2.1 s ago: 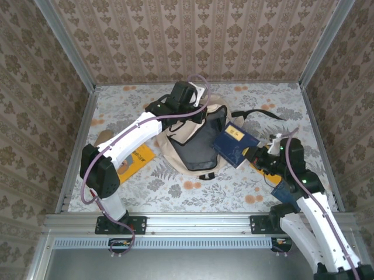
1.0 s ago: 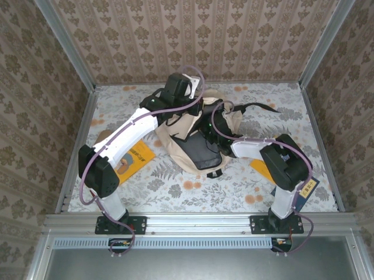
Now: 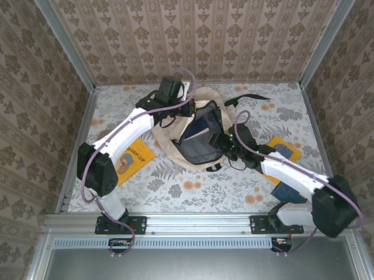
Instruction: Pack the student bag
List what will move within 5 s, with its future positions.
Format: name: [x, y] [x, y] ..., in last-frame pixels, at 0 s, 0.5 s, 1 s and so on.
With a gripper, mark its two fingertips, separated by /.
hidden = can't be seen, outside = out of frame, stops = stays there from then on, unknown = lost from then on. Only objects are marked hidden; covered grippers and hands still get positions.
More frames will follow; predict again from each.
beige backpack: [191, 129] [186, 136] stops
yellow book with blue-haired figure: [275, 160] [275, 160] [272, 160] [267, 161] [261, 162] [255, 162] [251, 162] [249, 161] [250, 158] [249, 148] [224, 130]
robot's left gripper: [193, 107]/[193, 107] [180, 135]/[182, 135] [173, 137]/[184, 138] [180, 139]/[192, 140] [202, 145]/[213, 146] [227, 157]/[235, 158] [230, 163]/[236, 163] [231, 164]/[236, 164] [231, 164]/[236, 164] [227, 146]/[237, 148] [196, 138]/[209, 133]
robot's right gripper: [212, 141]/[222, 148] [250, 144]/[266, 152] [253, 144]/[268, 151] [233, 150]/[248, 156] [248, 143]/[263, 152] [255, 158]/[270, 166] [252, 161]/[265, 168] [254, 160]/[262, 164] [257, 160]/[257, 160] [258, 145]/[259, 145] [234, 131]/[235, 131]

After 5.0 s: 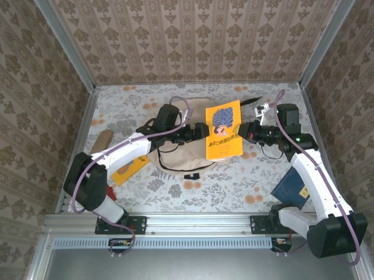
yellow book with blue-haired figure: [224, 130] [218, 129] [208, 121] [197, 107] [194, 101] [195, 103] [204, 110] [225, 122] [246, 134] [251, 136] [251, 136]
robot's left gripper: [196, 138]/[209, 133] [204, 127]/[211, 122] [200, 121]/[201, 120] [187, 105]/[188, 103] [185, 99]/[185, 97] [185, 100]/[185, 98] [179, 124]/[186, 114] [185, 141]/[198, 141] [194, 152]/[205, 159] [196, 156]/[202, 161] [199, 157]/[199, 157]
robot's right gripper: [235, 131]/[235, 131] [225, 127]/[226, 127] [226, 123]/[235, 131] [212, 123]/[216, 136] [207, 107]/[206, 120] [209, 108]/[208, 114] [218, 120]/[219, 122] [246, 132]/[247, 134] [256, 138]/[257, 140] stops

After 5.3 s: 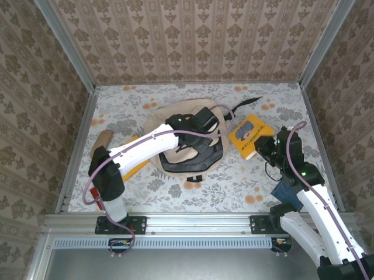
beige backpack: [186, 138] [192, 141] [196, 141] [196, 141] [196, 141] [195, 141] [193, 138] stops
yellow book with blue-haired figure: [251, 136] [242, 141] [230, 149] [210, 144] [202, 135] [195, 128] [193, 124] [191, 125] [189, 128] stops
robot's left gripper: [201, 142]/[201, 142] [206, 114]/[206, 114] [210, 107]/[210, 107] [211, 108]/[211, 108] [208, 108]/[208, 108] [205, 108]/[205, 108] [201, 108]/[202, 108] [202, 106]/[202, 106] [197, 105]/[197, 105] [190, 109]/[190, 109] [174, 128]/[181, 129]
robot's right gripper: [258, 140]/[259, 142] [252, 146]/[254, 147] [242, 152]/[243, 153] [220, 145]/[222, 147] [210, 136]/[211, 138] [203, 134]/[204, 136] [197, 129]/[198, 131] [193, 126]/[194, 128] [193, 127]/[198, 136] [206, 138]/[217, 149] [251, 140]/[269, 151]

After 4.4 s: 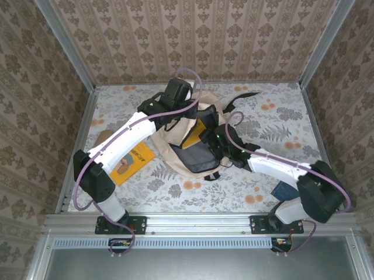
teal-blue book with yellow label: [295, 187] [295, 187] [295, 187] [293, 186] [279, 178] [260, 167] [258, 166] [257, 166] [253, 166] stops
robot's left gripper: [193, 106]/[193, 106] [179, 126]/[179, 126] [168, 127]/[186, 129] [168, 129]/[187, 131] [169, 130]/[189, 133] [184, 137]/[203, 141] [207, 143]/[225, 147] [223, 146]/[234, 148] [232, 151]/[239, 152] [236, 160]/[242, 161] [236, 164]/[240, 164]
robot's right gripper: [202, 136]/[210, 146] [242, 140]/[259, 150] [275, 153]/[290, 168] [275, 162]/[288, 178] [265, 151]/[276, 166] [241, 145]/[250, 159] [268, 153]/[280, 165] [264, 163]/[269, 168] [258, 161]/[267, 168] [259, 165]/[270, 172] [257, 168]/[265, 173]

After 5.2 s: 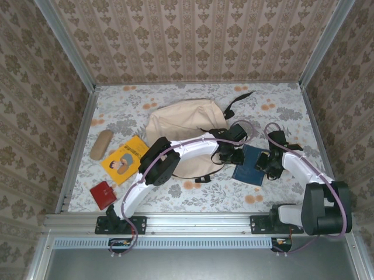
teal-blue book with yellow label: [250, 165] [241, 156] [232, 146] [223, 137] [214, 128] [205, 112] [202, 100] [204, 102] [213, 112] [244, 129] [252, 136]
robot's left gripper: [236, 164]/[240, 164] [236, 163]/[242, 163] [217, 135]/[231, 133] [210, 137]/[220, 132] [206, 124]/[207, 123] [196, 106]/[197, 105] [195, 98]/[196, 97] [196, 100]/[196, 99] [190, 118]/[195, 109] [191, 143]/[205, 143] [205, 156]/[217, 164]
robot's right gripper: [257, 169]/[264, 173] [258, 165]/[259, 165] [252, 151]/[253, 151] [232, 139]/[233, 140] [228, 128]/[238, 137] [214, 121]/[221, 135] [208, 108]/[208, 124] [214, 108]/[213, 116] [220, 117]/[220, 118] [251, 134]/[252, 135] [261, 142]/[262, 143]

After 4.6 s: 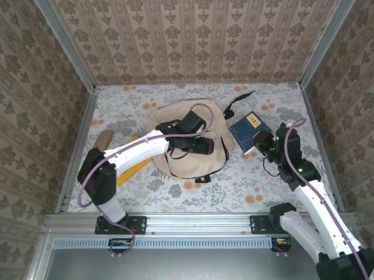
beige backpack: [190, 139] [190, 139] [190, 139] [194, 139] [200, 139] [202, 139] stops
teal-blue book with yellow label: [250, 132] [253, 137] [256, 141] [249, 142] [239, 143] [227, 140] [211, 129] hidden hidden hidden hidden
robot's left gripper: [195, 147]/[209, 149] [205, 157]/[216, 166] [205, 161]/[210, 166] [208, 149]/[208, 149] [212, 107]/[212, 107] [215, 105]/[215, 105] [213, 107]/[213, 107] [206, 105]/[206, 105] [203, 107]/[203, 107] [160, 120]/[178, 119] [130, 145]/[144, 135]
robot's right gripper: [256, 136]/[257, 137] [261, 143]/[262, 144] [261, 143]/[262, 145] [263, 147]/[265, 148] [252, 144]/[253, 145] [234, 143]/[235, 144] [216, 132]/[217, 133] [203, 122]/[209, 128] [219, 133]/[229, 143] [245, 144]/[261, 153] [233, 140]/[250, 146]

